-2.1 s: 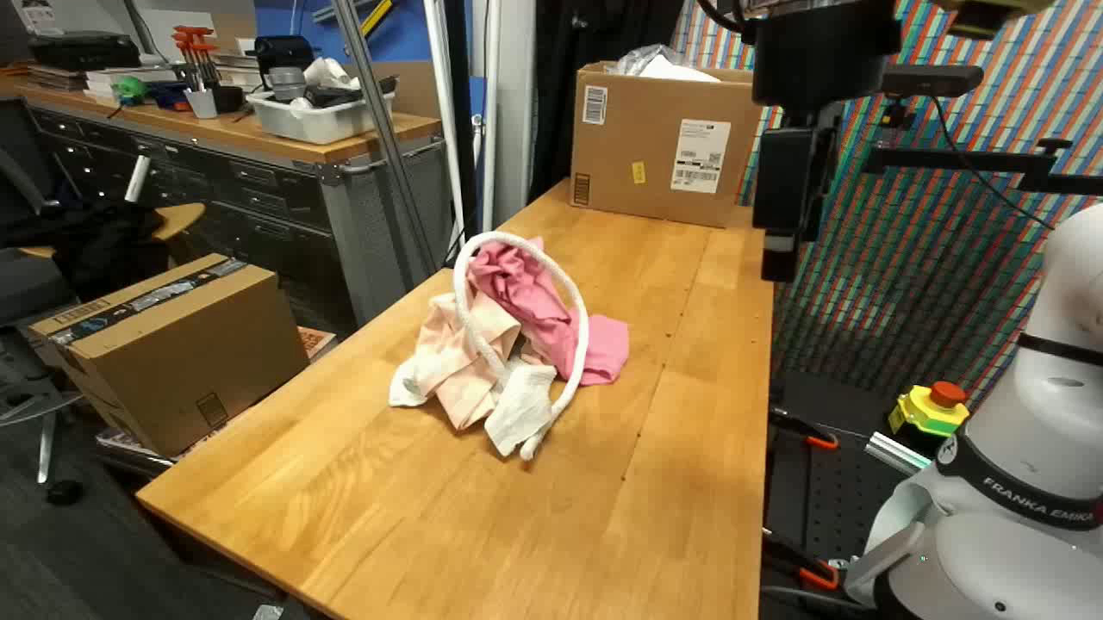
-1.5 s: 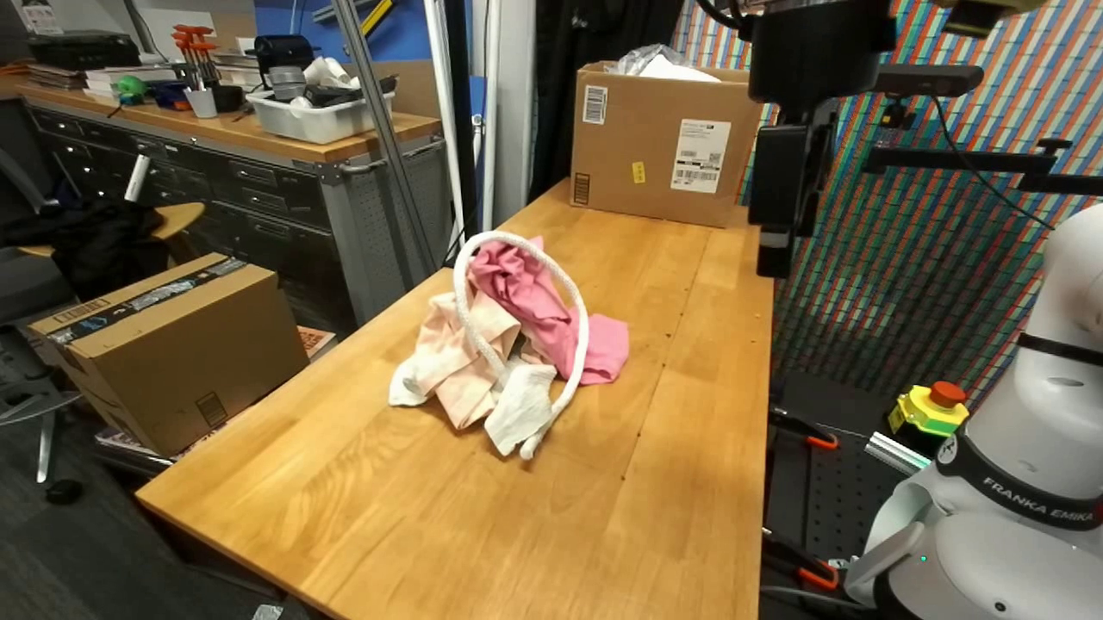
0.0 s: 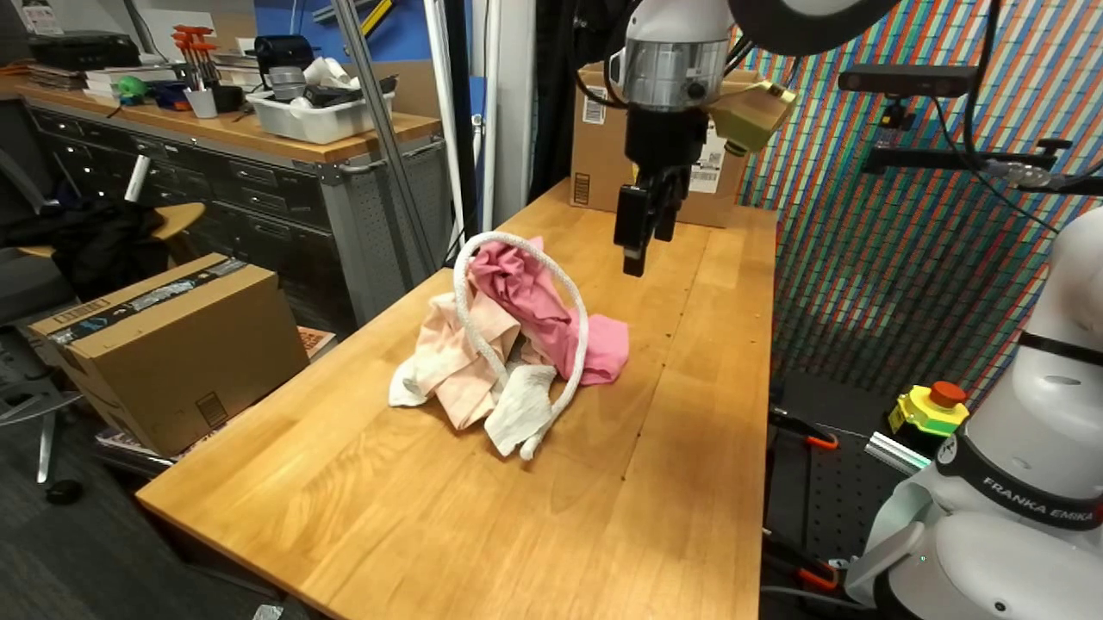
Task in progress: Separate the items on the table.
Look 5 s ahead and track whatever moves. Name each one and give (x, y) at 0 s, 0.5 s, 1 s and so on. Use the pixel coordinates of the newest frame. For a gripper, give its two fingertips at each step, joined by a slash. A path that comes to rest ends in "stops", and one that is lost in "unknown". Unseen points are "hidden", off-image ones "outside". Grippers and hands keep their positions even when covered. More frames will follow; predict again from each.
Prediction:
white rope: (522, 327) (522, 327) (522, 327) (522, 327) (526, 329) (530, 327) (534, 316) (533, 295) (535, 263) (554, 162) (591, 139)
gripper: (661, 238)/(634, 272) (627, 272)/(603, 304) (597, 267)/(574, 301) (587, 270)/(563, 303) (583, 273)/(559, 305) (579, 279)/(560, 304) (570, 288)/(565, 294) (566, 277)/(563, 280) (572, 206)/(568, 209) (613, 100)/(608, 103) (655, 49)/(649, 52)

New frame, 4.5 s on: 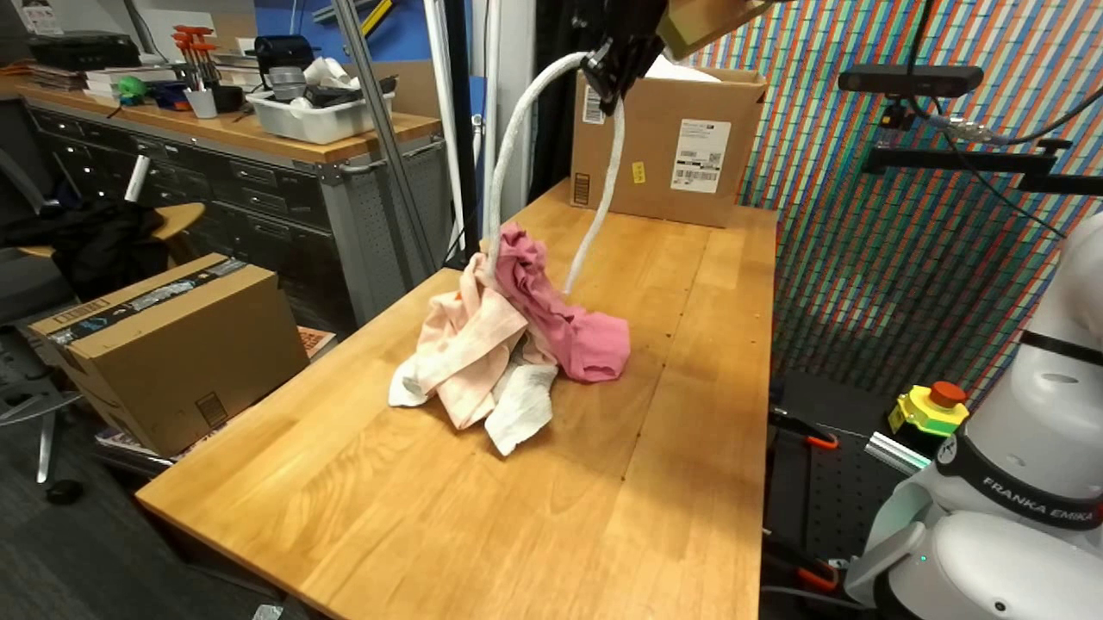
white rope: (551, 164) (588, 140) (625, 117) (661, 94) (672, 89) (682, 84) (692, 134) (702, 211) (707, 246) stops
gripper: (610, 106)/(605, 109) (652, 50)/(646, 52) (686, 53)/(680, 54) (712, 40)/(706, 39) (737, 38)/(730, 37) (739, 51)/(733, 49) (733, 58)/(727, 56) (743, 58)/(713, 49) (700, 69)/(641, 62) (634, 153)/(570, 157) (607, 244)/(554, 261)

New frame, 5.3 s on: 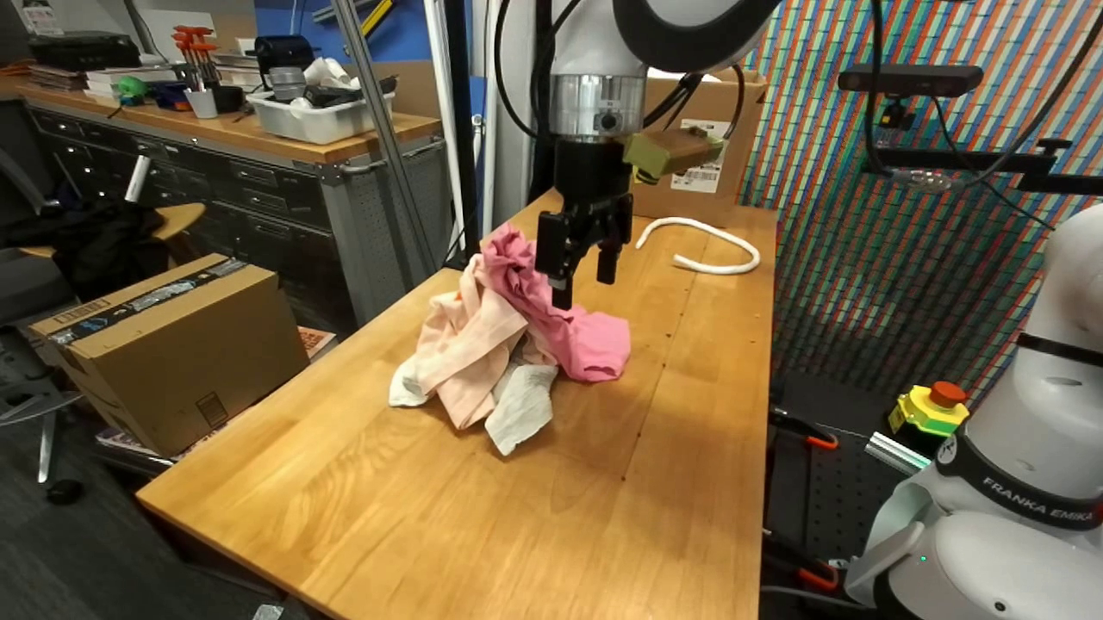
gripper: (604, 282)/(564, 306) (595, 292)/(566, 322) (579, 294)/(553, 324) (591, 303)/(566, 333) (614, 330)/(597, 360) (629, 346)/(624, 379) (619, 337)/(618, 375) (605, 341)/(603, 381) (599, 334)/(596, 375) (598, 327)/(593, 368) (597, 341)/(594, 361)

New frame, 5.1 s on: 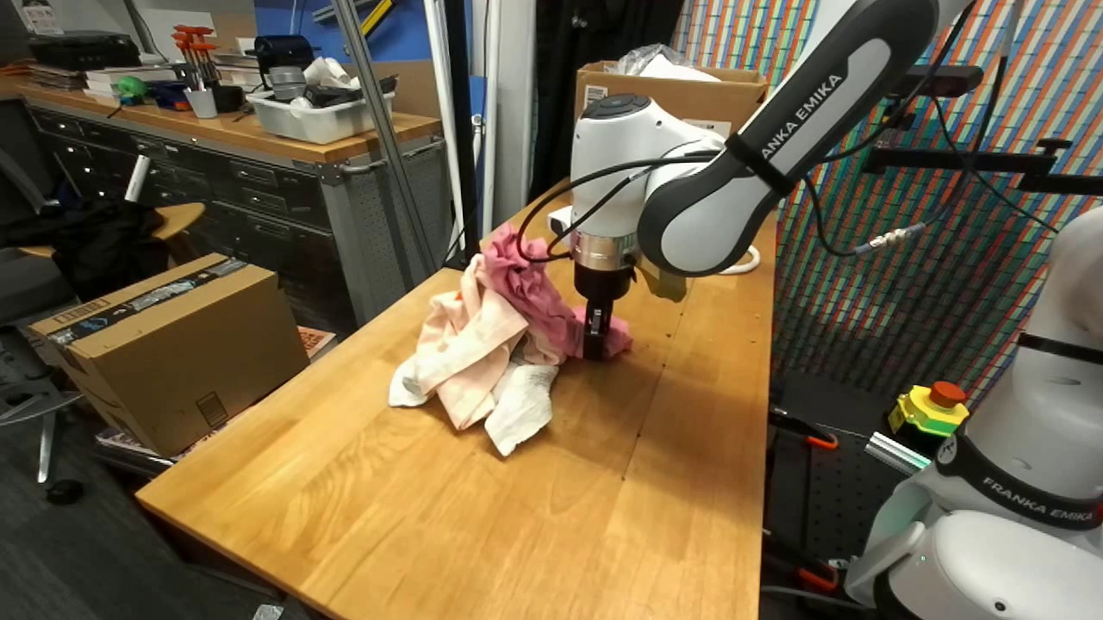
pink shirt: (548, 298) (543, 290) (529, 262) (542, 212) (572, 167) (613, 152) (631, 136) (606, 125) (581, 115) (558, 106) (554, 123)
gripper: (597, 342)/(594, 359) (595, 335)/(594, 337) (593, 262)/(592, 265) (593, 182)/(591, 184) (616, 99)/(614, 101) (641, 39)/(638, 40) (664, 22)/(661, 23) (630, 2)/(627, 3) outside (575, 16)/(572, 15) (570, 39)/(567, 38)

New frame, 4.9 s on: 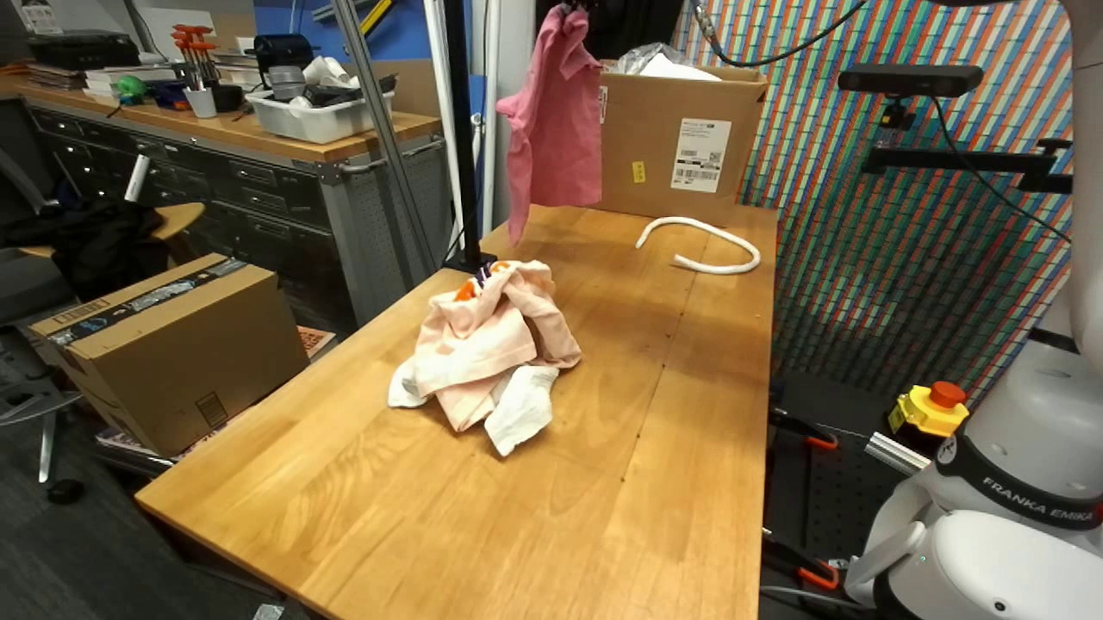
pink shirt: (555, 119) (551, 148) (543, 177) (541, 197) (539, 215) (542, 218) (558, 236) stops
gripper: (571, 35)/(568, 34) (564, 71)/(561, 70) (558, 109)/(555, 109) (555, 144)/(552, 144) (562, 174)/(559, 174) (570, 172)/(548, 171) (579, 129)/(534, 130) (603, 120)/(556, 122) (636, 197)/(595, 212) (639, 287)/(609, 321) (601, 274)/(573, 313)

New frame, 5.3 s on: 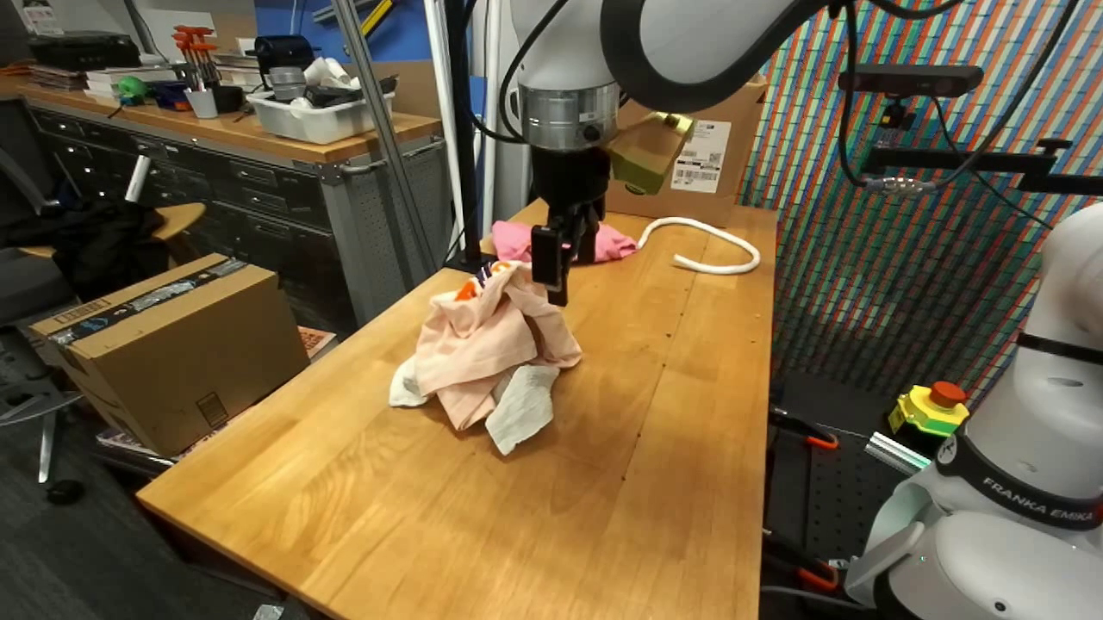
peach printed shirt: (495, 338) (495, 338) (495, 338) (495, 339) (495, 339) (497, 334) (511, 312) (544, 274) (582, 237) (633, 203) (677, 174)
gripper: (585, 259)/(559, 301) (549, 253)/(523, 297) (532, 256)/(506, 302) (526, 263)/(499, 309) (519, 280)/(506, 303) (516, 278)/(514, 282) (526, 222)/(523, 225) (560, 153)/(557, 156) (607, 89)/(603, 92) (652, 23)/(648, 26) outside

